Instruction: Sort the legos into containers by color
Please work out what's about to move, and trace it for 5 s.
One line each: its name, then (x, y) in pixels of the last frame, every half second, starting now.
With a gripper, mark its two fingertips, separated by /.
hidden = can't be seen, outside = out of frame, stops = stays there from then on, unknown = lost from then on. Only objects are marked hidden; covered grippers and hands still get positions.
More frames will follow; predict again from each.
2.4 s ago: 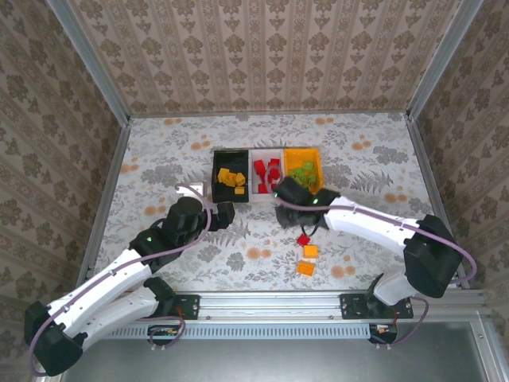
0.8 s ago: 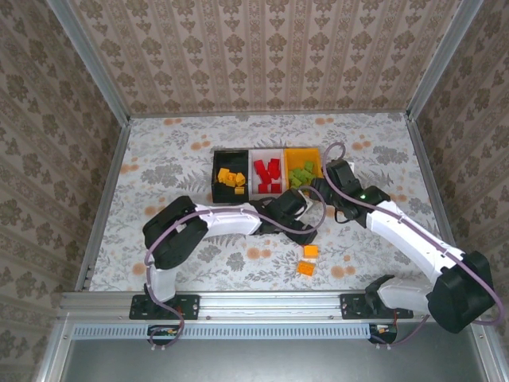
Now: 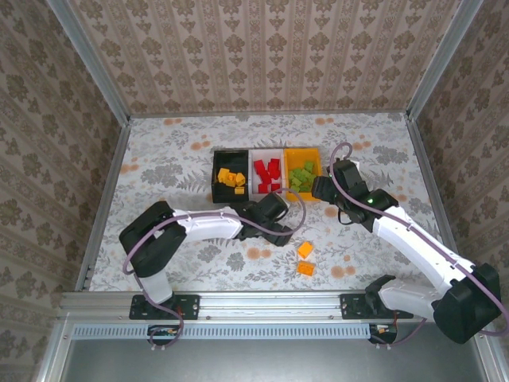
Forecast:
yellow-orange lego brick: (305, 250) (305, 250) (305, 250) (305, 250) (305, 250) (305, 250) hidden (305, 250) hidden hidden (240, 181)
robot's left gripper: (266, 221)/(285, 234) (273, 228)/(289, 239) (269, 231)/(277, 237) (237, 185)/(246, 188) (255, 165)/(272, 169) (252, 161)/(278, 167) (225, 209)/(251, 215) (215, 220)/(240, 222) (203, 223)/(229, 223) (196, 230)/(222, 230) (195, 231)/(221, 230)
robot's right gripper: (320, 184)/(342, 189) (320, 185)/(342, 189) (321, 182)/(344, 187) (322, 182)/(344, 187) (321, 186)/(344, 191) (306, 227)/(328, 226) (295, 252)/(317, 247) (297, 251)/(310, 248) (260, 206)/(273, 203) (224, 175)/(236, 172) (241, 188)/(261, 183)

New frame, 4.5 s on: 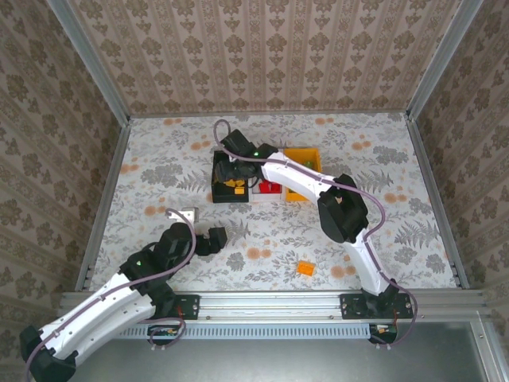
orange studded lego brick: (305, 268) (305, 268) (305, 268) (305, 268) (305, 265) hidden hidden (219, 175) stops
robot's left gripper: (196, 230)/(222, 230) (195, 230)/(221, 229) (197, 230)/(223, 228) (197, 231)/(222, 229) (197, 231)/(222, 229) (196, 232)/(221, 230) (194, 234)/(219, 231) (189, 226)/(216, 223) (167, 191)/(197, 185) (143, 180)/(171, 175) (149, 180)/(177, 179)
robot's right gripper: (223, 174)/(238, 171) (245, 192)/(266, 188) (296, 266)/(320, 258) (294, 270)/(315, 263) (295, 265)/(309, 260) (247, 204)/(262, 200) (219, 169)/(241, 166) (236, 165)/(260, 161) (282, 176)/(311, 176) (309, 170)/(339, 176) (337, 171)/(367, 181)

